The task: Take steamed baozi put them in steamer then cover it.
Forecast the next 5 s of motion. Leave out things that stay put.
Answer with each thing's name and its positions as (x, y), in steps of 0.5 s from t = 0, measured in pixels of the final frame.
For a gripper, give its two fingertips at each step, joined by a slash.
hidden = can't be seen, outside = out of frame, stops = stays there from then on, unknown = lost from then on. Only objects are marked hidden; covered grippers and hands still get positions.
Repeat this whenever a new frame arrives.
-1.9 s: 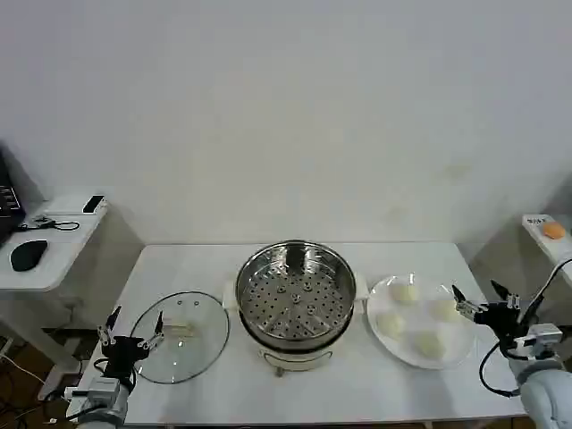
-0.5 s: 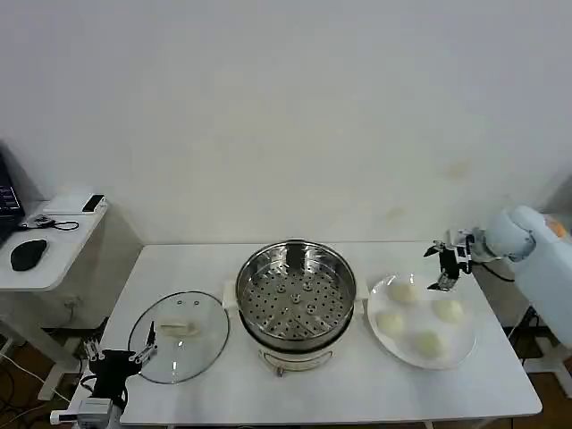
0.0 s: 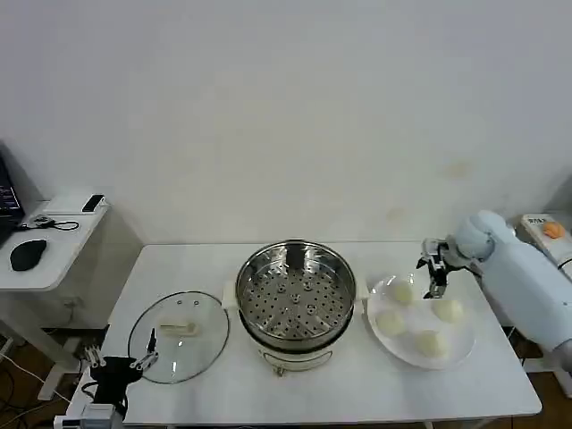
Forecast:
white baozi: (404, 292) (404, 292) (404, 292) (404, 291) (411, 277) (363, 249) (315, 221) (309, 235) (299, 252) (293, 261) (289, 269)
robot's left gripper: (115, 322)/(155, 326) (117, 329)/(156, 333) (118, 330)/(157, 335) (120, 330)/(157, 335) (121, 328)/(159, 332) (119, 326)/(157, 330) (114, 325)/(153, 330) (112, 327)/(152, 332) (111, 329)/(150, 333) (109, 334)/(148, 338) (110, 335)/(149, 338)
robot's right gripper: (418, 301)/(413, 276) (410, 304)/(407, 279) (402, 308)/(400, 284) (405, 304)/(403, 287) (402, 279)/(400, 260) (349, 238)/(346, 218) (310, 238)/(300, 218) (317, 248)/(297, 239) (307, 262)/(285, 258) (299, 274)/(277, 271) (302, 277)/(275, 272)

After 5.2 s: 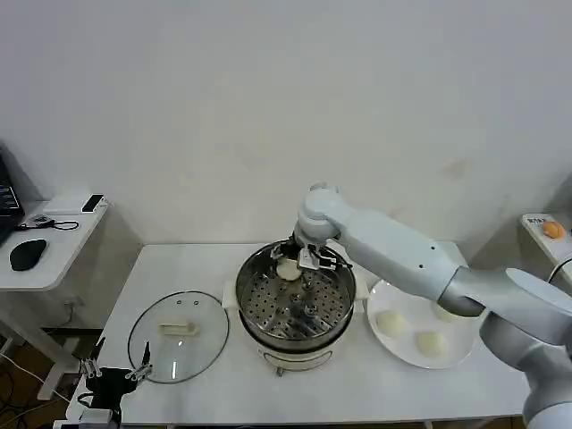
white baozi: (390, 323) (390, 323) (390, 323) (390, 323) (390, 323) (390, 323) (390, 323) (393, 315) (396, 308) (388, 274) (342, 242)
robot's left gripper: (110, 334)/(149, 338) (110, 335)/(148, 339) (117, 328)/(155, 332) (121, 328)/(159, 333) (115, 332)/(153, 338) (112, 333)/(150, 338) (113, 336)/(151, 341) (114, 338)/(151, 343) (115, 333)/(152, 338) (124, 324)/(161, 330) (123, 317)/(161, 322)
robot's right gripper: (304, 275)/(276, 269) (311, 252)/(285, 238) (380, 241)/(368, 211) (413, 295)/(405, 266) (400, 328)/(394, 300) (396, 339)/(388, 312) (392, 339)/(385, 313) (389, 336)/(384, 317) (394, 327)/(389, 307) (386, 274)/(381, 253) (328, 257)/(322, 235)

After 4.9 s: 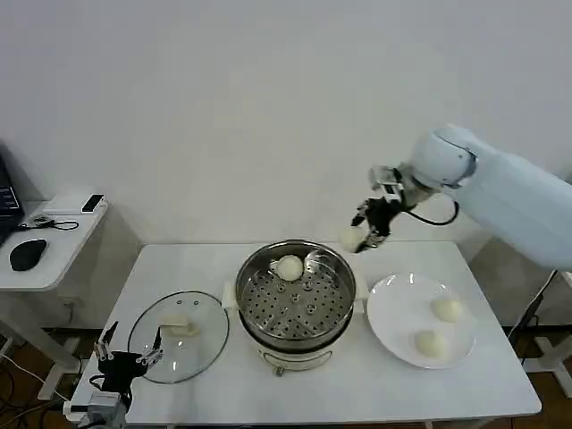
white baozi: (354, 239) (296, 257) (272, 282) (261, 293) stops
robot's right gripper: (340, 255)/(335, 232) (289, 282)/(283, 261) (266, 305)/(260, 285) (262, 310)/(254, 283) (289, 290)/(280, 262) (384, 290)/(374, 261) (440, 338)/(427, 307) (445, 352)/(434, 322) (442, 357)/(432, 328) (435, 359)/(426, 331) (434, 361)/(426, 333)

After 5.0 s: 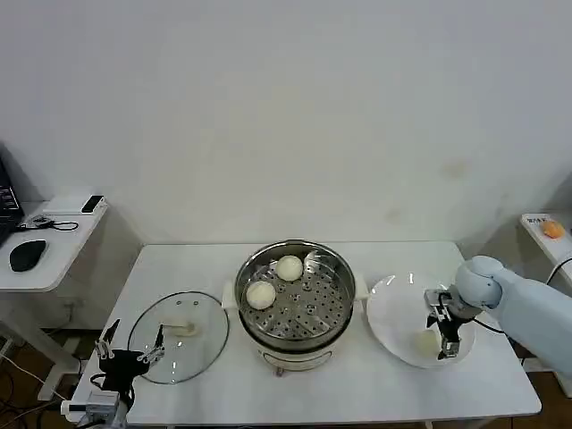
white baozi: (430, 343) (433, 341) (429, 311) (371, 254) (315, 261) (297, 297) (296, 308) (294, 320) stops
robot's left gripper: (124, 316)/(162, 321) (125, 317)/(163, 322) (129, 312)/(167, 317) (120, 311)/(159, 315) (117, 313)/(156, 315) (115, 314)/(155, 316) (117, 315)/(156, 318) (118, 315)/(157, 318) (124, 312)/(162, 315) (135, 308)/(172, 313) (130, 313)/(168, 318)
robot's right gripper: (434, 361)/(426, 333) (436, 357)/(429, 333) (425, 320)/(418, 295) (364, 261)/(355, 235) (313, 281)/(294, 259) (308, 316)/(281, 303) (307, 328)/(278, 320) (310, 331)/(278, 322) (315, 298)/(287, 279) (392, 279)/(379, 250) (439, 300)/(429, 273)

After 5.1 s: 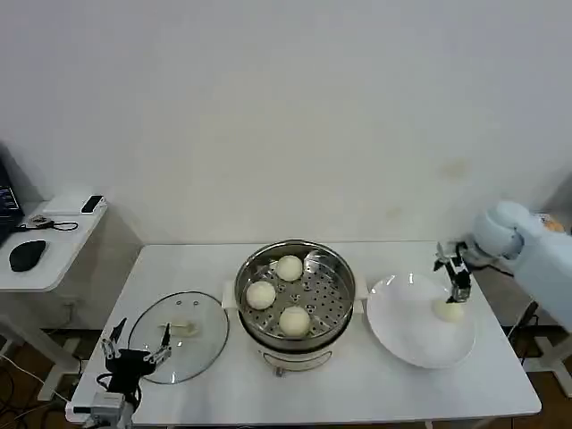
white baozi: (447, 309) (447, 309) (447, 309) (447, 309) (447, 309) (446, 308) (447, 293) (381, 264) (331, 254) (311, 275) (314, 286)
robot's right gripper: (444, 305)/(434, 278) (455, 320)/(445, 293) (449, 323)/(439, 297) (451, 324)/(440, 299) (452, 325)/(440, 300) (451, 322)/(442, 303) (448, 306)/(440, 286) (380, 266)/(376, 245) (320, 268)/(315, 246) (313, 292)/(308, 271) (319, 302)/(313, 281)

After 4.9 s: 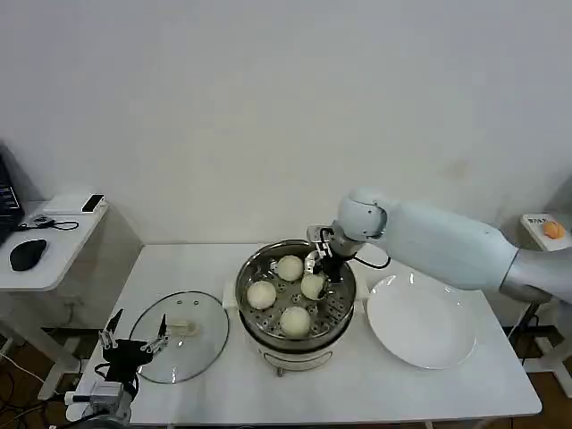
robot's left gripper: (127, 306)/(165, 310) (127, 307)/(165, 311) (127, 307)/(165, 311) (126, 304)/(164, 308) (125, 298)/(164, 302) (129, 293)/(167, 299) (125, 299)/(163, 307) (123, 309)/(159, 320) (149, 310)/(171, 325) (168, 318)/(181, 336) (172, 316)/(181, 335)
robot's right gripper: (317, 301)/(311, 281) (322, 301)/(317, 280) (323, 298)/(316, 271) (326, 286)/(321, 257) (319, 229)/(330, 198) (368, 210)/(396, 189) (410, 258)/(442, 249) (420, 282)/(452, 278) (427, 286)/(460, 283) (430, 289)/(462, 287) (437, 291)/(471, 290)

